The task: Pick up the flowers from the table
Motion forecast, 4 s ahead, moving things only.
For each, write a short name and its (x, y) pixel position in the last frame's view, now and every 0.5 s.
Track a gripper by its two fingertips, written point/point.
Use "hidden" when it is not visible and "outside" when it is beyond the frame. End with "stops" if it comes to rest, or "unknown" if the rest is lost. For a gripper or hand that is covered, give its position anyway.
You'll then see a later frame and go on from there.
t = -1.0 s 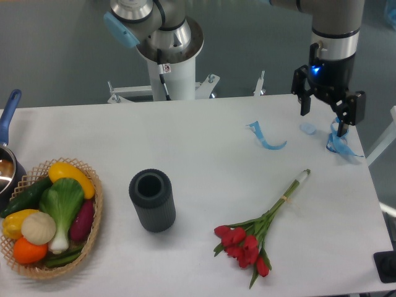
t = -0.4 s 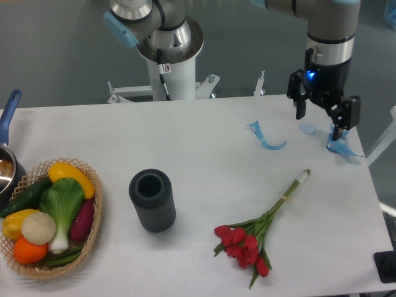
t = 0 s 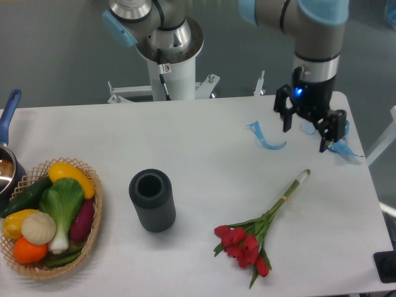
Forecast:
red tulip bouquet: (259, 229) (259, 229) (259, 229) (259, 229) (259, 229) (259, 229) (260, 231) (250, 231) (233, 226)
gripper: (324, 147)/(290, 129) (298, 176)/(265, 158) (287, 199)/(257, 179) (284, 212)/(256, 193) (285, 221)/(257, 202) (274, 223)/(258, 212) (270, 220)/(268, 219) (268, 226)/(265, 225) (236, 202)/(233, 200)

